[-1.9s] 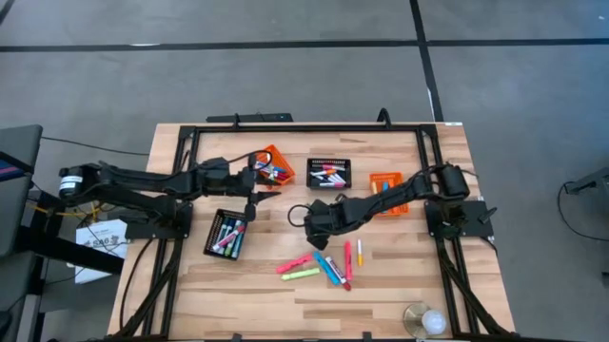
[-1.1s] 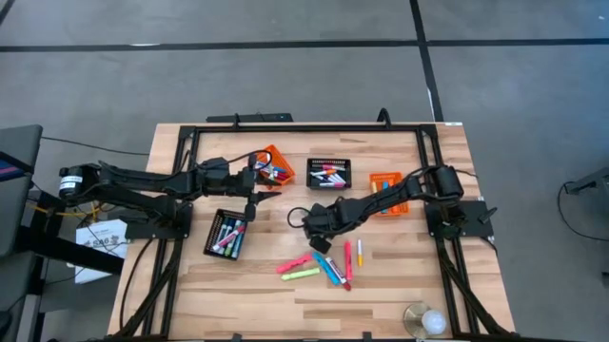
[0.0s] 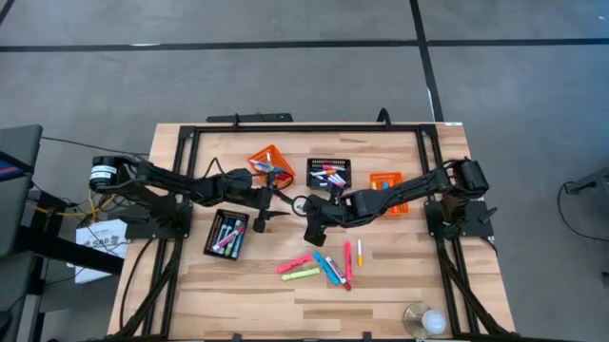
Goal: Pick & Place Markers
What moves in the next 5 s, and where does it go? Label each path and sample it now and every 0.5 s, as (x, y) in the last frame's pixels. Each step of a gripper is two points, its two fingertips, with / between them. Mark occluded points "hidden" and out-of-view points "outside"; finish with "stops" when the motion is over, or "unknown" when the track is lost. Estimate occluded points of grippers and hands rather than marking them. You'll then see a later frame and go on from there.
thin white marker with green cap: (296, 203) (293, 203) (280, 195) (279, 190) (281, 187) (283, 186) (284, 178) (282, 161) (283, 153) (281, 156) (280, 158)
orange basket of thin markers: (271, 166) (271, 166) (272, 166) (278, 162) (285, 157) stops
robot's left gripper: (293, 202)/(291, 213) (293, 199)/(291, 210) (288, 193)/(288, 203) (281, 189)/(282, 198) (279, 184)/(281, 193) (274, 183)/(277, 191) (275, 187)/(276, 189) (274, 164)/(275, 165) (284, 151)/(286, 155) (293, 161)/(295, 167) (282, 223)/(281, 229)
robot's right gripper: (309, 212)/(310, 212) (309, 213)/(309, 213) (311, 215)/(312, 214) (311, 213)/(312, 210) (311, 212)/(312, 209) (311, 212)/(312, 209) (311, 212)/(312, 209) (312, 212)/(313, 209) (311, 213)/(312, 210) (311, 228)/(313, 220) (306, 243)/(308, 235)

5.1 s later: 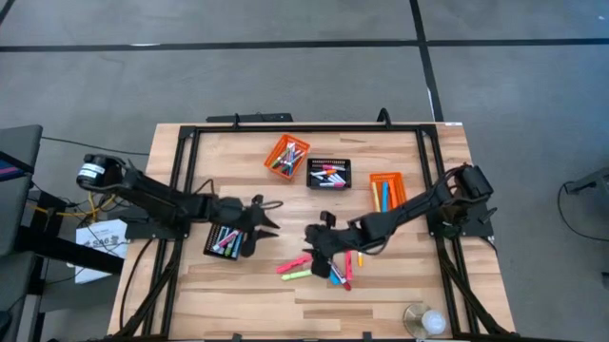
pink highlighter: (294, 263) (294, 263) (299, 266) (302, 267) (304, 260) (305, 255) (305, 252) (306, 245) (306, 238) (307, 231) (308, 223)
pink highlighter: (348, 260) (348, 260) (348, 260) (349, 260) (350, 261) (346, 262) (344, 261) (346, 253) (348, 244) hidden (382, 198)
robot's right gripper: (304, 249)/(305, 241) (299, 258)/(300, 250) (301, 261)/(301, 253) (309, 262)/(310, 254) (333, 257)/(337, 250) (350, 258)/(356, 253) (345, 256)/(351, 251) (345, 261)/(351, 256) (341, 249)/(343, 246) (373, 194)/(376, 192) (379, 192)/(388, 187)

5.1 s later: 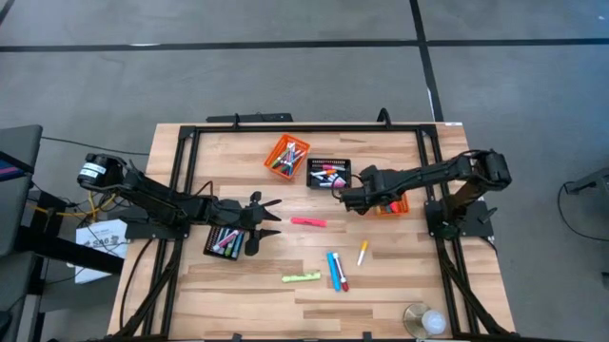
pink highlighter: (308, 221) (309, 213) (311, 205) (319, 201) (328, 198) hidden hidden hidden hidden hidden (388, 199)
robot's left gripper: (281, 221)/(281, 232) (281, 221)/(281, 232) (281, 221)/(281, 232) (281, 221)/(281, 232) (281, 221)/(281, 232) (281, 221)/(281, 232) (281, 221)/(281, 232) (288, 245)/(285, 255) (306, 264)/(303, 274) (305, 270)/(302, 280) (301, 267)/(299, 278)
robot's right gripper: (375, 193)/(385, 188) (319, 229)/(323, 219) (312, 206)/(316, 197) (313, 211)/(315, 204) (326, 207)/(328, 204) (375, 195)/(379, 193) (387, 200)/(393, 198) (369, 196)/(379, 191) (351, 196)/(358, 188) (333, 172)/(339, 163) (316, 147)/(322, 138)

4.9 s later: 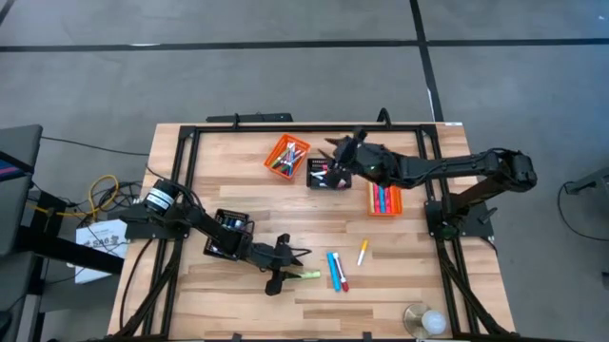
light green highlighter: (301, 276) (301, 269) (299, 242) (287, 210) (284, 208) (284, 207) (284, 206) (286, 202) (353, 172) hidden (381, 197)
robot's left gripper: (302, 266)/(301, 277) (299, 265)/(298, 273) (300, 241)/(300, 246) (285, 208)/(285, 213) (285, 206)/(285, 211) (284, 204)/(284, 209) (284, 204)/(284, 209) (283, 198)/(285, 208) stops
robot's right gripper: (319, 151)/(325, 142) (313, 155)/(318, 145) (312, 203)/(311, 190) (305, 214)/(304, 200) (287, 215)/(287, 204) (286, 210)/(286, 203) (287, 209)/(287, 204) (290, 205)/(290, 201) (351, 175)/(354, 172) (383, 187)/(387, 185) (382, 186)/(389, 182)

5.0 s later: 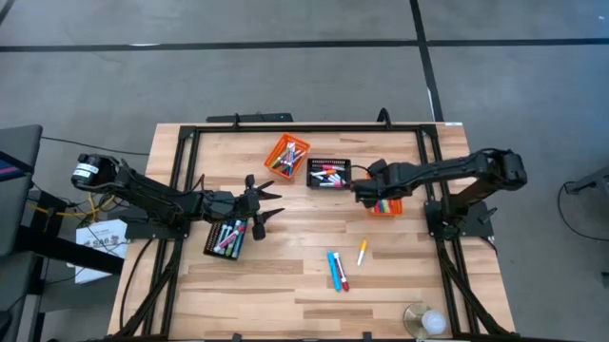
small white marker with yellow cap: (363, 253) (363, 253) (363, 253) (363, 253) hidden hidden hidden hidden hidden hidden (323, 181)
robot's right gripper: (382, 186)/(389, 182) (349, 203)/(357, 196) (357, 240)/(365, 236) (359, 252)/(366, 249) (358, 255)/(365, 254) (354, 248)/(355, 248) (339, 194)/(341, 193) (327, 171)/(329, 169) (323, 179)/(328, 173) (322, 223)/(328, 216) (341, 261)/(347, 255)

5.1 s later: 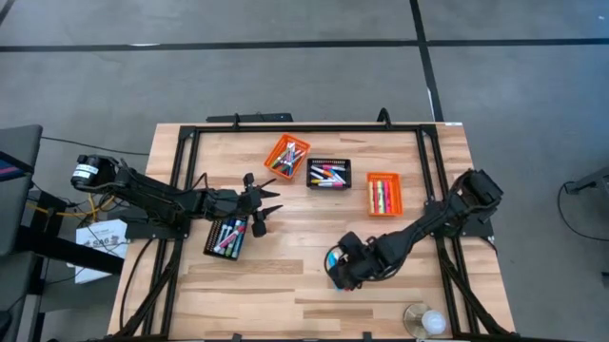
blue highlighter: (333, 271) (333, 271) (328, 275) (327, 274) (335, 269) (342, 267) (348, 264) (353, 262) (353, 262) (351, 263) (344, 266)
white marker with red cap: (341, 272) (341, 272) hidden hidden hidden hidden hidden (286, 213) (284, 212) (282, 214) (279, 225)
robot's left gripper: (280, 196)/(282, 205) (280, 196)/(282, 205) (280, 196)/(282, 205) (280, 196)/(282, 205) (280, 196)/(282, 205) (283, 207)/(284, 217) (287, 205)/(287, 216) (287, 204)/(286, 215) (287, 205)/(286, 213) (287, 207)/(286, 212) (279, 221)/(279, 225)
robot's right gripper: (341, 264)/(347, 259) (338, 267)/(345, 262) (339, 269)/(344, 263) (329, 247)/(332, 244) (305, 225)/(307, 221) (296, 216)/(298, 211) (300, 219)/(301, 215) (286, 216)/(288, 212) (283, 212)/(284, 207) (284, 217)/(286, 209) (288, 216)/(291, 200)

